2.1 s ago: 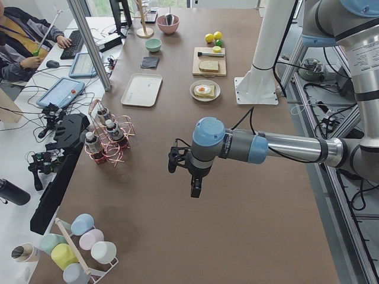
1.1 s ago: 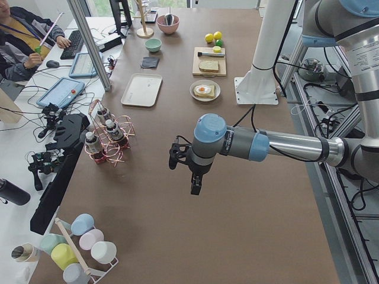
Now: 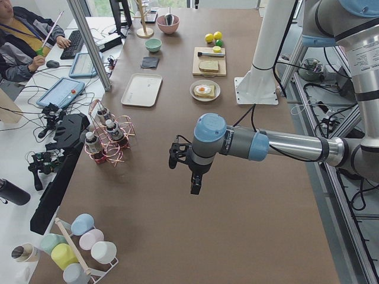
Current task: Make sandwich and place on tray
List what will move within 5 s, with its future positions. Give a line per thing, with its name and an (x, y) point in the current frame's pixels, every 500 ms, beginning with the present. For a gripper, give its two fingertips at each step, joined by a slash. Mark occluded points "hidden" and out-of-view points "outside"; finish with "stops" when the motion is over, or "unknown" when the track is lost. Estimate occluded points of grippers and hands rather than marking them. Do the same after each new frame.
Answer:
robot's right gripper: (196, 15)/(196, 11) (196, 25)/(196, 21) (195, 34)/(195, 31) (196, 41)/(196, 38) (197, 48)/(197, 44) (198, 51)/(199, 47) (201, 54)/(201, 50) (206, 59)/(206, 55) (208, 61)/(209, 57) (211, 63)/(211, 59) (211, 64)/(211, 61)

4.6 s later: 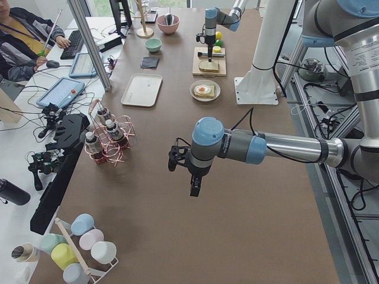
plain bread slice: (208, 66) (208, 66) (208, 66) (208, 66) (208, 66) (207, 65) (205, 65) (205, 71) (206, 78) (207, 85) (206, 87)
robot's right gripper: (211, 63)/(211, 59) (211, 64)/(211, 61) (211, 64)/(211, 61) (211, 65)/(211, 62) (211, 64)/(211, 64) (210, 62)/(210, 62) (208, 62)/(208, 62) (210, 69)/(210, 68) (212, 77)/(212, 77) (209, 82)/(209, 82) (208, 83)/(208, 83)

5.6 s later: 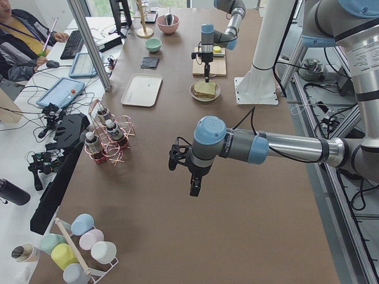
robot's left gripper: (192, 193)/(195, 173) (192, 193)/(195, 172) (191, 186)/(193, 166) (189, 169)/(192, 149) (187, 143)/(190, 126) (190, 115)/(192, 100) (198, 105)/(199, 91) (201, 102)/(202, 90) (202, 104)/(203, 94) (204, 104)/(205, 97) (206, 103)/(206, 99)
robot's right gripper: (207, 83)/(208, 81) (201, 76)/(203, 73) (193, 64)/(195, 62) (192, 54)/(193, 51) (193, 43)/(193, 40) (194, 35)/(193, 31) (195, 29)/(195, 25) (196, 28)/(196, 24) stops

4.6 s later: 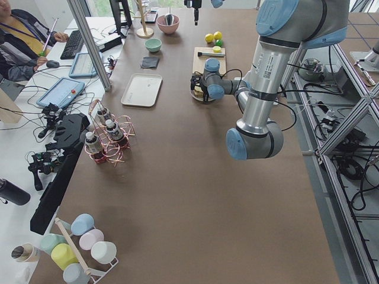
plain bread slice: (205, 88) (205, 88) (205, 88) (205, 88) (203, 85) (199, 83) (179, 82) (158, 81) (150, 82) (146, 84) (142, 86)
round white plate: (205, 91) (205, 91) (205, 91) (205, 91) (203, 88) (199, 85) (179, 84) (159, 83) (150, 84) (146, 86) (142, 89)
bread slice with fried egg: (204, 91) (204, 91) (204, 91) (204, 91) (202, 88) (198, 86) (178, 85) (158, 84) (149, 85) (146, 87) (142, 89)
robot's left gripper: (204, 104)/(205, 97) (206, 103)/(206, 99) (206, 104)/(206, 100) (207, 104)/(207, 101) (206, 99)/(206, 99) (198, 94)/(198, 94) (186, 90)/(186, 90) (165, 90)/(164, 90) (148, 96)/(148, 96) (142, 99)/(142, 98) (143, 98)/(143, 97)

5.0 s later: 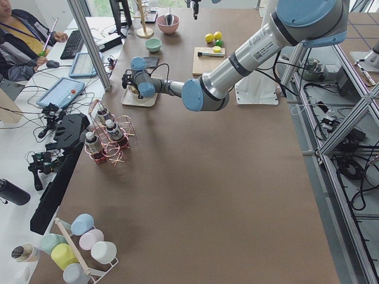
robot's left gripper: (143, 98)/(143, 98) (144, 99)/(144, 99) (142, 101)/(142, 94) (139, 105)/(139, 94) (145, 117)/(149, 105) (159, 133)/(165, 120) (175, 161)/(182, 144) (187, 186)/(194, 166) (194, 204)/(198, 181) (195, 207)/(198, 185) (195, 209)/(199, 186)
robot's right gripper: (197, 21)/(196, 18) (197, 21)/(196, 18) (197, 21)/(196, 19) (197, 23)/(196, 20) (196, 23)/(196, 20) (195, 19)/(194, 15) (198, 11)/(197, 7) (198, 7)/(198, 2) stops

